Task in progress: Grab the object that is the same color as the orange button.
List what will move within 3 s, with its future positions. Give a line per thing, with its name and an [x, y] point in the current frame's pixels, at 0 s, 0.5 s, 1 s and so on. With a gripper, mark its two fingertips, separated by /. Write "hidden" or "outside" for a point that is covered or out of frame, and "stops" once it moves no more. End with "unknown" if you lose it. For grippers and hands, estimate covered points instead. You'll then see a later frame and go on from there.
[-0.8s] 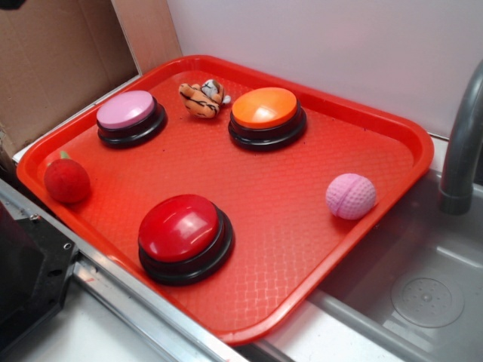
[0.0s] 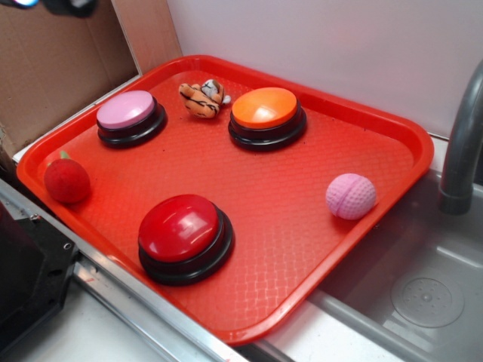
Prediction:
orange plush tiger: [204, 99] [204, 99] [204, 99] [204, 99] [200, 100] [195, 93] [181, 60]
robot's right gripper: [42, 12]/[88, 16] [129, 46]/[177, 51] [168, 72]/[215, 76] [181, 84]/[227, 86] [183, 99]/[227, 102] [187, 95]/[215, 98] [190, 52]/[218, 56]

